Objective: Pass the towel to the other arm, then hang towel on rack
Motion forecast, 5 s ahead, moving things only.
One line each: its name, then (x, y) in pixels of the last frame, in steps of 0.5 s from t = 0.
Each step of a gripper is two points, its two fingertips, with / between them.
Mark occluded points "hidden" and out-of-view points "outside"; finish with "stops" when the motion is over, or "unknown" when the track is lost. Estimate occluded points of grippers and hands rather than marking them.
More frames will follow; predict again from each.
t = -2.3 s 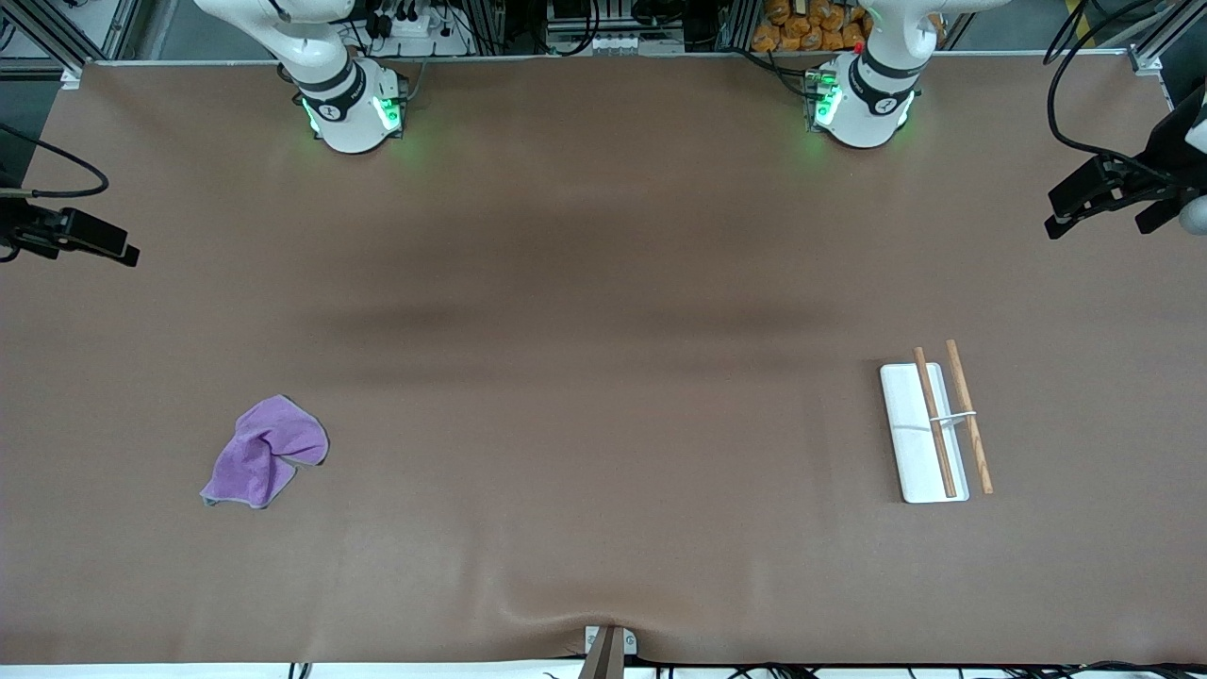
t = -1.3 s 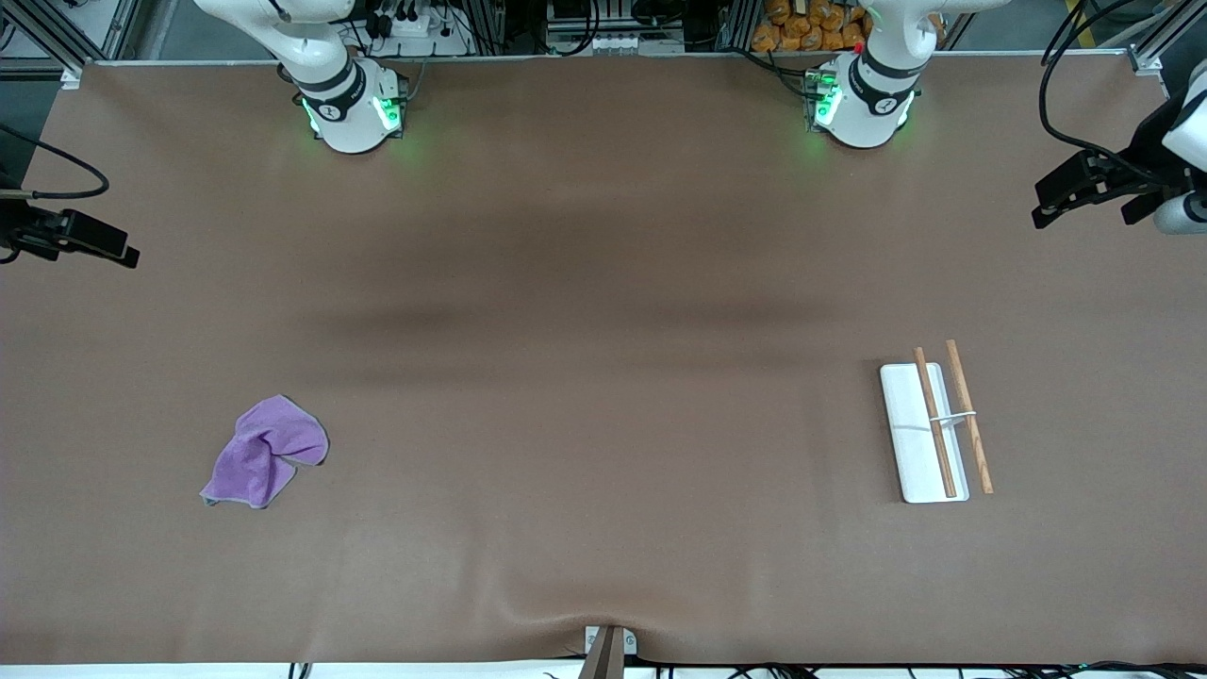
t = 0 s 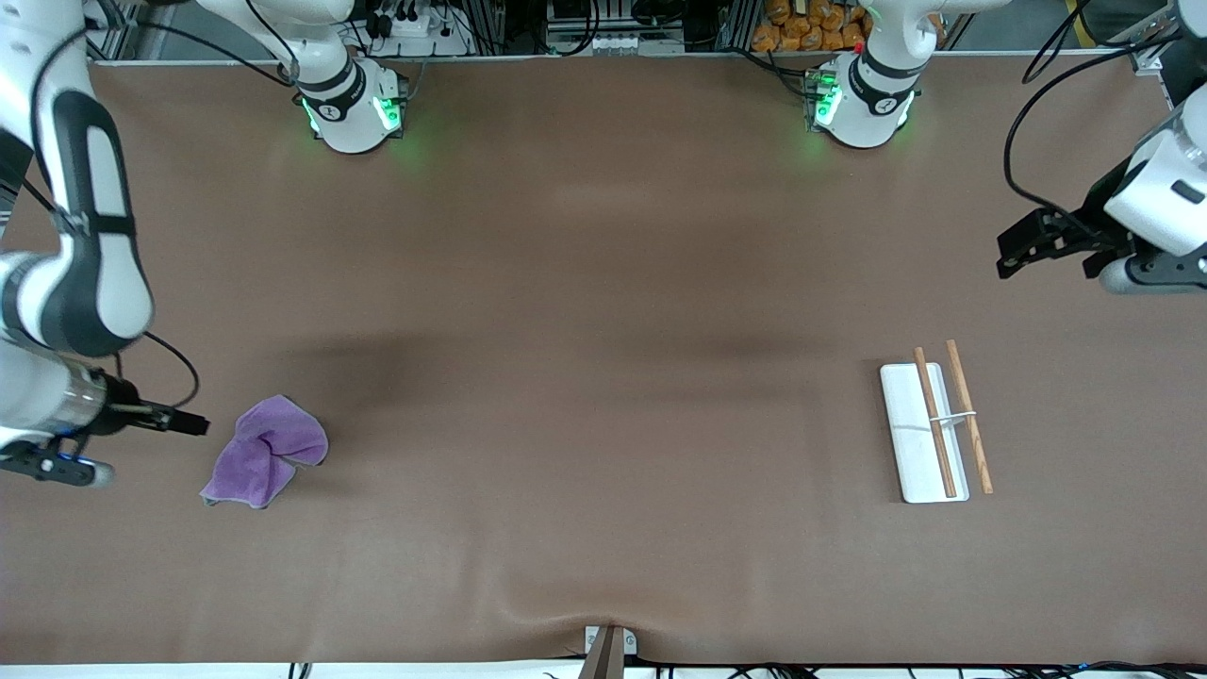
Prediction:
purple towel: (266, 451) (266, 451) (266, 452) (263, 454) (280, 444) (370, 411) (494, 357) (578, 329) (596, 328) stops
robot's left gripper: (1003, 272)/(1081, 271) (957, 311)/(1033, 314) (889, 331)/(961, 328) (813, 347)/(879, 336) (752, 360)/(813, 341) (714, 364)/(771, 341) (676, 353)/(724, 322) (640, 332)/(681, 294) (636, 329)/(671, 286) (632, 328)/(664, 284) (634, 314)/(643, 300)
robot's right gripper: (147, 415)/(201, 427) (207, 428)/(250, 450) (239, 435)/(274, 454) (253, 447)/(256, 449) (258, 443)/(260, 443) (344, 413)/(345, 413) (490, 347)/(491, 347) (584, 312)/(585, 313) stops

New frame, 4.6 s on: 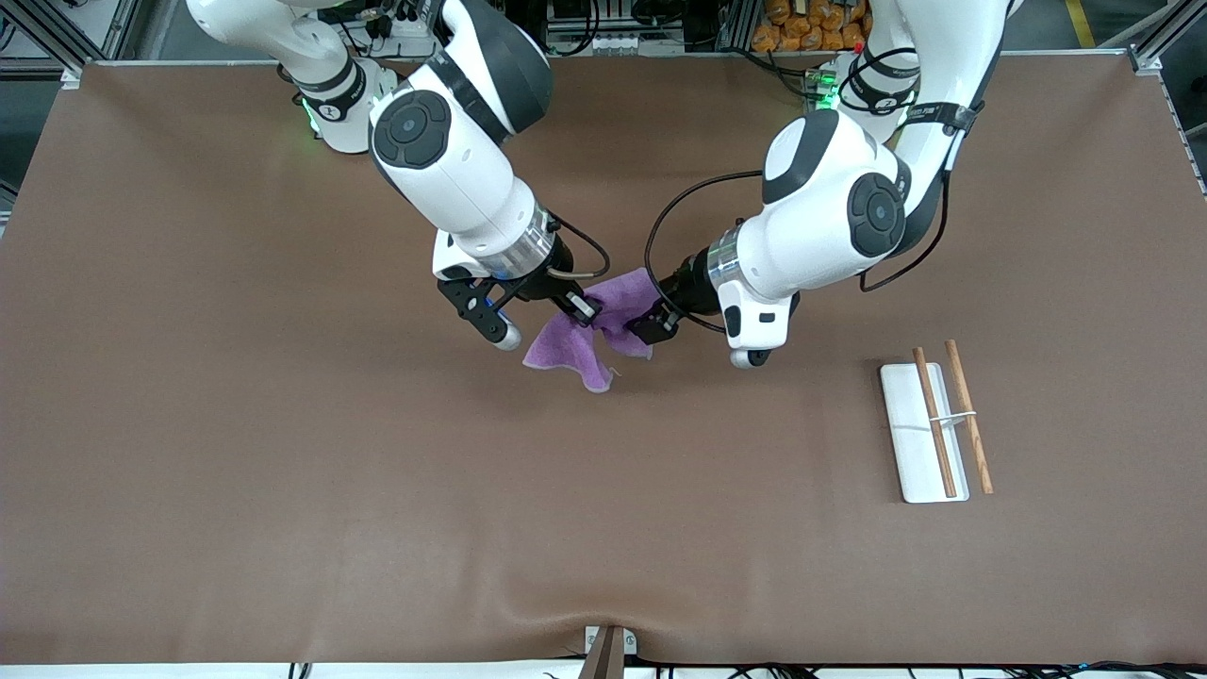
purple towel: (596, 328) (598, 333) (672, 342) (799, 336) (901, 305) (940, 288) (980, 280) (1003, 278) (997, 303) (963, 354) (945, 369)
robot's left gripper: (632, 326)/(660, 287) (640, 313)/(644, 307) (705, 335)/(706, 334) (840, 331)/(841, 331) (939, 285)/(941, 284) (995, 269)/(997, 269) (1034, 255)/(1036, 255) (1050, 254)/(1052, 254) (1055, 278)/(1057, 277) (1008, 350)/(1010, 349) (991, 360)/(992, 360)
robot's right gripper: (587, 318)/(588, 319) (587, 318)/(588, 319) (589, 317)/(596, 323) (521, 330)/(557, 366) (367, 373)/(413, 404) (193, 360)/(248, 371) (134, 304)/(206, 307) (105, 266)/(180, 270) (75, 251)/(149, 253) stops

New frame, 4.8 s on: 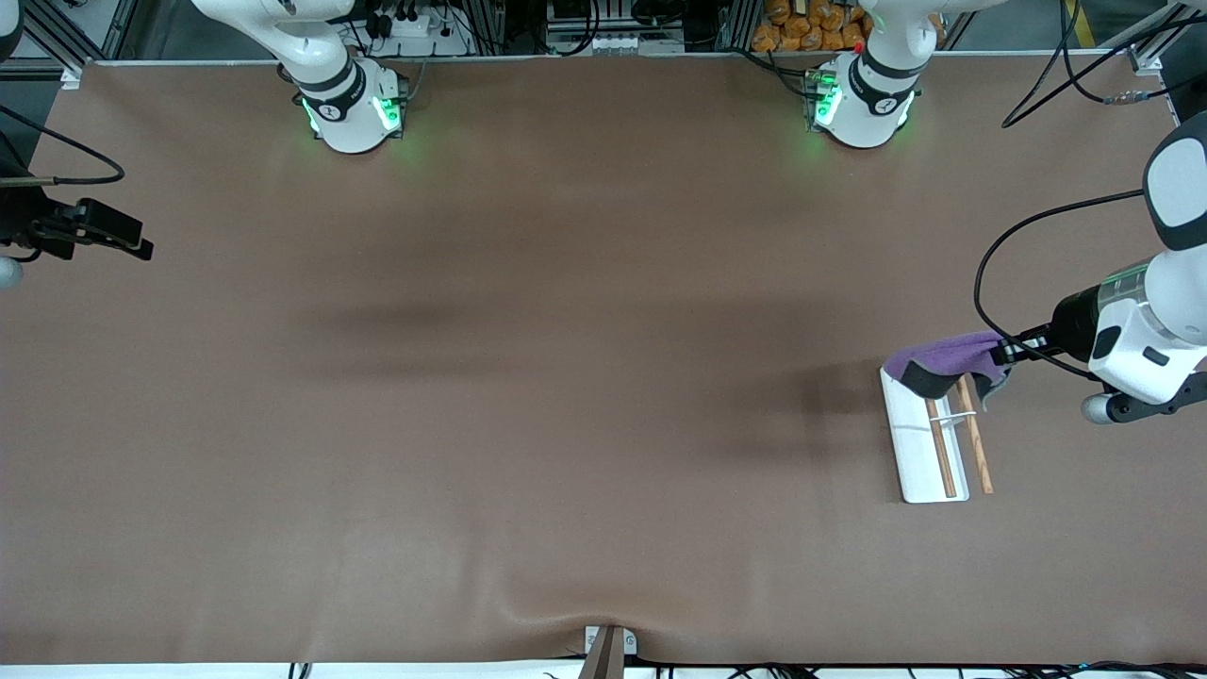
purple towel: (947, 366) (942, 374) (947, 380) (925, 389) (927, 398) (943, 403) (961, 405) (964, 405) (958, 405) (946, 405) (945, 405)
robot's left gripper: (995, 357)/(997, 357) (987, 364)/(989, 364) (997, 371)/(999, 370) (967, 379)/(969, 378) (964, 396)/(965, 396) (999, 399)/(1000, 399) (1033, 399)/(1034, 398) (1043, 406)/(1044, 405) (1035, 409)/(1054, 406) (1070, 403)/(1108, 401) (1084, 370)/(1137, 365)

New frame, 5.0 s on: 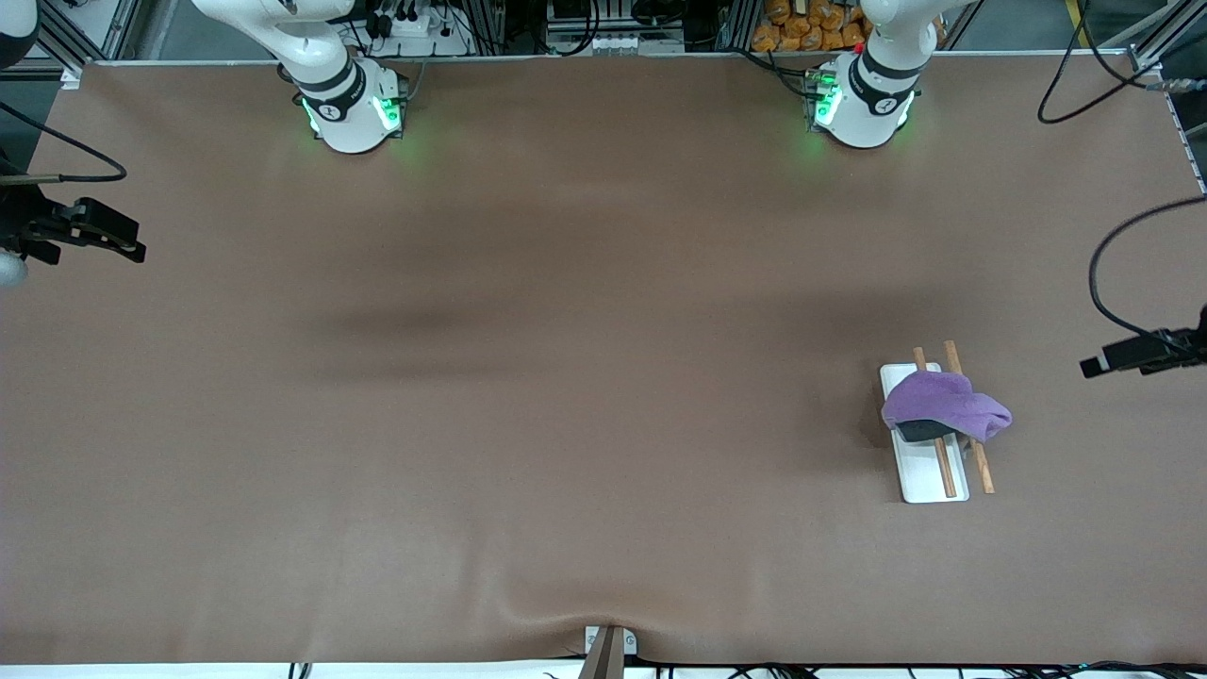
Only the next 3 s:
robot's left gripper: (1085, 371)/(1137, 367) (1070, 338)/(1145, 331) (1087, 315)/(1168, 309) (1056, 290)/(1140, 283) (1051, 272)/(1133, 266) (1039, 266)/(1121, 262) (1038, 259)/(1120, 254)

